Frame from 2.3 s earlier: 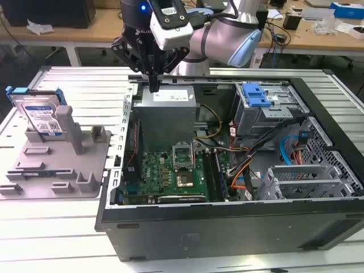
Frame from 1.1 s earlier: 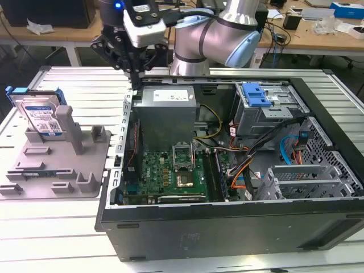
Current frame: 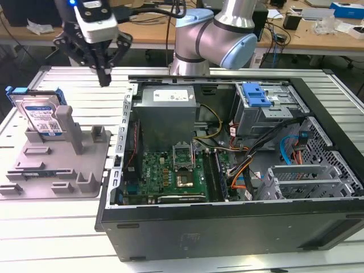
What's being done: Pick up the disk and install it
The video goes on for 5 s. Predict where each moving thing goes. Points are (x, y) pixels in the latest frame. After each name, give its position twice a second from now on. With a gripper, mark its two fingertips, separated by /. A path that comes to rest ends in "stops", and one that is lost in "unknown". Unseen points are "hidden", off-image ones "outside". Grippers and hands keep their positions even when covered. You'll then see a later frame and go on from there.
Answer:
gripper: (106, 87)/(106, 87) (93, 85)/(93, 85) (84, 84)/(83, 84) (71, 82)/(71, 82) (61, 79)/(61, 79) (51, 77)/(51, 77) (44, 75)/(43, 75) (39, 74)/(39, 74) stops

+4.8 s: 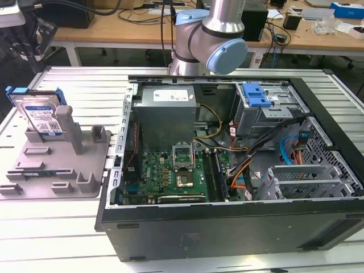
gripper: (39, 74)/(39, 74) (39, 74)/(39, 74) (39, 74)/(38, 74) (38, 75)/(38, 75) (38, 75)/(37, 75) (42, 75)/(32, 76) (47, 73)/(26, 78) (46, 73)/(27, 79) (46, 72)/(25, 81) stops

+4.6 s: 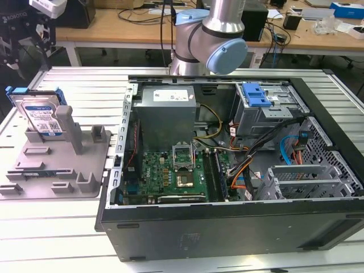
gripper: (45, 72)/(25, 82) (45, 72)/(26, 83) (43, 72)/(26, 83) (43, 73)/(27, 84) (42, 73)/(28, 85) (41, 74)/(30, 86) (41, 75)/(32, 87) (39, 75)/(30, 88) (35, 75)/(25, 87) (29, 75)/(19, 88) (25, 77)/(15, 89)

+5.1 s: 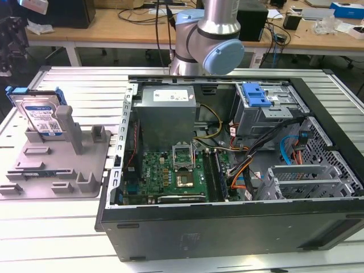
gripper: (25, 77)/(15, 89) (25, 80)/(16, 92) (25, 82)/(16, 94) (25, 83)/(16, 95) (25, 85)/(16, 97) (26, 86)/(17, 99) (26, 88)/(18, 100) (27, 90)/(19, 102) (26, 92)/(18, 104) (27, 93)/(20, 106) (28, 95)/(20, 107)

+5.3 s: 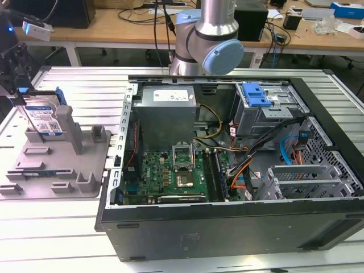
gripper: (29, 96)/(21, 109) (30, 97)/(22, 110) (30, 100)/(24, 110) (30, 101)/(24, 111) stops

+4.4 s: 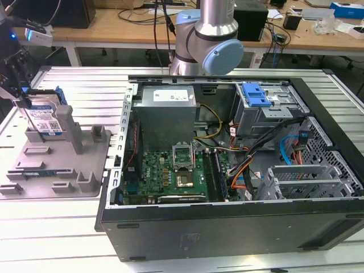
hard disk in blue caddy: (43, 114) (43, 114) (43, 113) (43, 113) (42, 111) (40, 106) (37, 100) (34, 94) (30, 84) (26, 72) (21, 60)
gripper: (30, 104)/(26, 111) (30, 104)/(26, 111) (30, 104)/(26, 111) (30, 104)/(26, 111) (29, 101)/(24, 109) (26, 96)/(21, 103) (23, 89)/(18, 97) (20, 81)/(14, 89) (16, 73)/(10, 80) (10, 62)/(5, 69) (3, 49)/outside

